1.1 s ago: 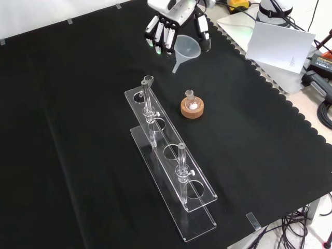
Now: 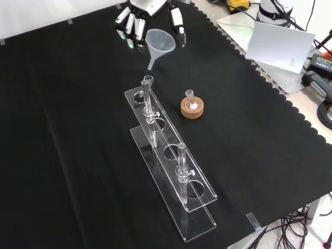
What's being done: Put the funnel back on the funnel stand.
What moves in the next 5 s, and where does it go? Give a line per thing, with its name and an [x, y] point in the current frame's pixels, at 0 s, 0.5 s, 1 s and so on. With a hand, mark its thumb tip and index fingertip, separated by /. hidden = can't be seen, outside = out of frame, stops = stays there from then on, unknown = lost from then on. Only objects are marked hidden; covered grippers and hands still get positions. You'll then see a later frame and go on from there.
translucent plastic funnel: [159, 46] [152, 47] [155, 54] [148, 62] [143, 69] [142, 75] [144, 72] [146, 75] [148, 79] [142, 90] [139, 92]
white five-fingered robot hand: [181, 45]/[142, 50] [175, 45]/[135, 52] [177, 51]/[137, 61] [171, 59]/[131, 69] [166, 66]/[126, 78] [164, 72]/[126, 84] [167, 69]/[129, 81] [168, 72]/[131, 84] [169, 75]/[133, 88] [164, 83]/[121, 101] [163, 82]/[113, 101]

